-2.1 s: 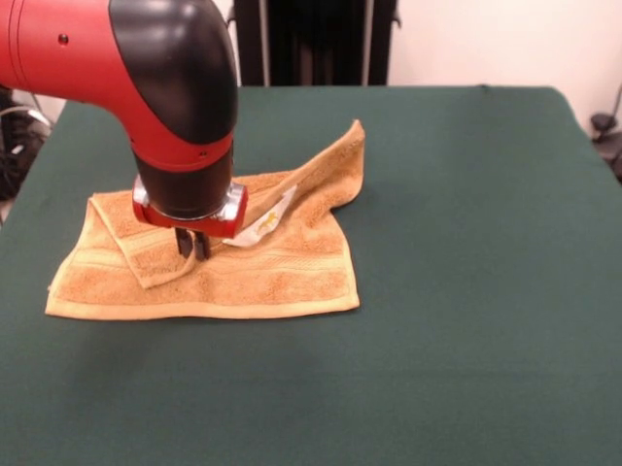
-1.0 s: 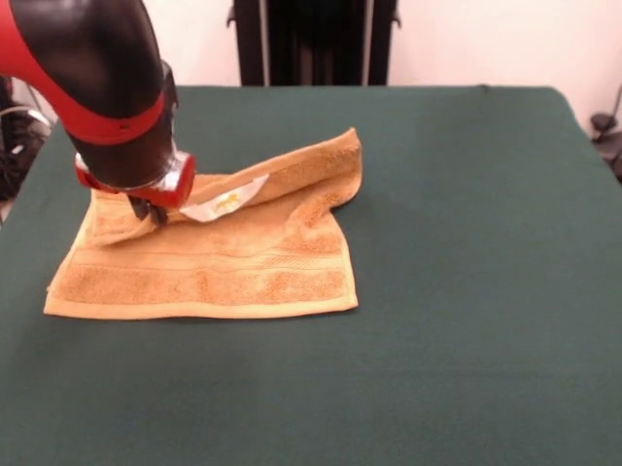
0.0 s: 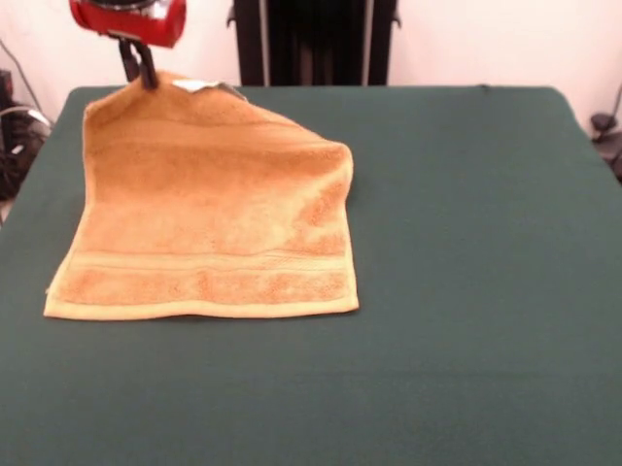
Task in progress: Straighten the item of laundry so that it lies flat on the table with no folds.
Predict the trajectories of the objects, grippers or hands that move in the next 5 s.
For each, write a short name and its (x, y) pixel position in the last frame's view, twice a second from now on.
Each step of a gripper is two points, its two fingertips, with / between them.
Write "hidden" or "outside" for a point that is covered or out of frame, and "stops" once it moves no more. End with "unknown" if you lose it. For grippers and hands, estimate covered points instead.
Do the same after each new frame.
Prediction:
orange towel: (204, 209) (203, 203) (203, 200) (204, 199) (206, 200) (208, 201) (210, 200) (211, 198) (212, 198) stops
gripper: (148, 87)/(148, 87) (153, 82)/(153, 82) (167, 80)/(167, 80) (167, 81)/(167, 81) (168, 86)/(168, 86) (182, 96)/(182, 96) (192, 91)/(192, 91) (194, 90)/(194, 90) (194, 92)/(194, 92) (207, 99)/(207, 99) (215, 106)/(215, 106)

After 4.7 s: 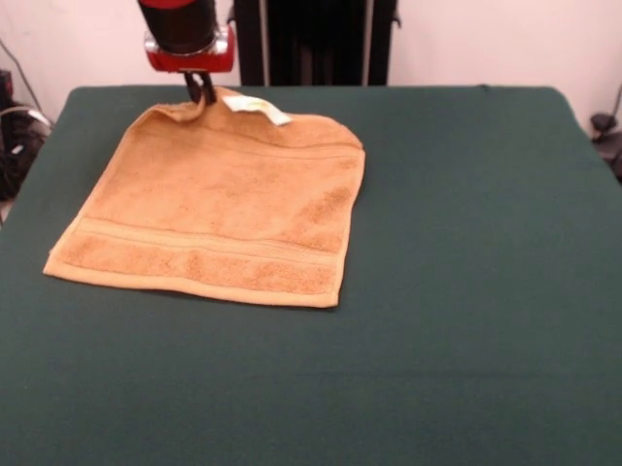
gripper: (210, 102)/(210, 102) (217, 107)/(217, 107) (233, 107)/(203, 107) (233, 107)/(204, 107) (240, 75)/(211, 75) (228, 39)/(198, 38) (218, 84)/(186, 83) (229, 177)/(196, 176) (234, 204)/(201, 203) stops

